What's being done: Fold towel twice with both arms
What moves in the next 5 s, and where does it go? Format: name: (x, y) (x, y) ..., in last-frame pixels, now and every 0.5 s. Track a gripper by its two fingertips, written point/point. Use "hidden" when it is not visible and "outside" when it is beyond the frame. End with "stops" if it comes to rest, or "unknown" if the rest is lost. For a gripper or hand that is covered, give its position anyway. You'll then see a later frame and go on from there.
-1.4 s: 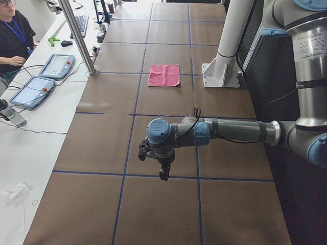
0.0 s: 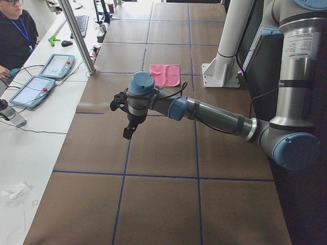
robot's left gripper: (130, 139)/(141, 125) (136, 120)/(144, 107) (150, 102)/(152, 90) (167, 88)/(168, 77) (177, 84)/(175, 74) (178, 83)/(176, 76) (178, 85)/(176, 79) (178, 86)/(176, 82) (179, 86)/(178, 83) stops
robot's right gripper: outside outside (158, 14)/(158, 11) (164, 32)/(164, 29) (171, 46)/(172, 43) (175, 54)/(177, 50) (176, 55)/(178, 51) (176, 55)/(178, 51) (176, 55)/(178, 51) stops

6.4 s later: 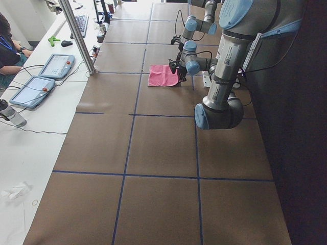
robot's left gripper: (179, 83)/(179, 83) (179, 83)/(179, 83) (179, 83)/(179, 83) (179, 83)/(179, 83) (179, 83)/(179, 83) (179, 83)/(179, 83) (179, 83)/(179, 83) (180, 76)/(180, 76) (182, 71)/(182, 71) (175, 75)/(175, 75) (167, 76)/(167, 76)
robot's right gripper: (177, 64)/(179, 61) (178, 65)/(179, 62) (178, 65)/(179, 63) (178, 65)/(178, 63) (177, 65)/(178, 64) (177, 65)/(178, 64) (177, 64)/(177, 64) (179, 55)/(179, 55) (180, 51)/(180, 51) (178, 55)/(178, 55) (173, 59)/(173, 58)

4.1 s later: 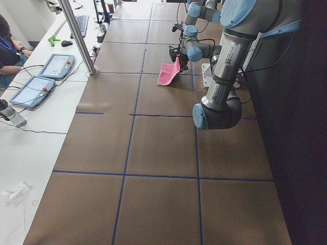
pink and grey towel: (169, 72) (167, 73) (167, 74) (166, 75) (164, 75) stops
robot's left gripper: (181, 72)/(181, 72) (173, 75)/(173, 75) (166, 77)/(166, 76) (158, 79)/(158, 78) (152, 82)/(152, 76) (158, 83)/(158, 74) (166, 85)/(165, 76) (167, 87)/(165, 79) (168, 87)/(166, 80) (169, 87)/(168, 81) (168, 85)/(168, 84)
robot's right gripper: (179, 52)/(179, 52) (177, 56)/(177, 56) (172, 59)/(172, 59) (164, 59)/(164, 58) (156, 58)/(159, 54) (154, 51)/(156, 45) (155, 37)/(155, 32) (156, 28)/(155, 23) stops

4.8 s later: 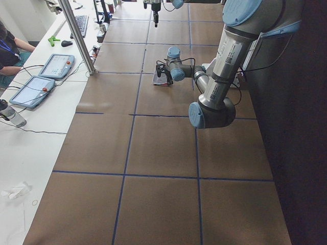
pink and grey towel: (162, 75) (162, 74) (162, 72) (163, 71) (164, 69) stops
robot's left gripper: (169, 85)/(168, 83) (168, 83)/(168, 83) (166, 73)/(166, 73) (167, 66)/(167, 66) (170, 64)/(170, 64) (169, 62)/(169, 59) (164, 67)/(164, 59) (155, 86)/(160, 77) (143, 119)/(152, 108) (147, 160)/(153, 143) (159, 175)/(162, 157)
robot's right gripper: (156, 26)/(155, 21) (156, 26)/(155, 21) (157, 27)/(156, 21) (157, 26)/(156, 21) (157, 26)/(156, 21) (157, 26)/(157, 21) (157, 25)/(157, 20) (159, 15)/(157, 10) (165, 1)/outside outside outside

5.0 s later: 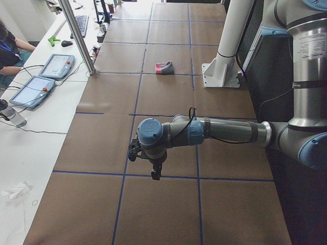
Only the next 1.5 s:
robot's left gripper: (159, 175)/(162, 156) (162, 180)/(164, 161) (165, 182)/(167, 163) (165, 182)/(168, 163)

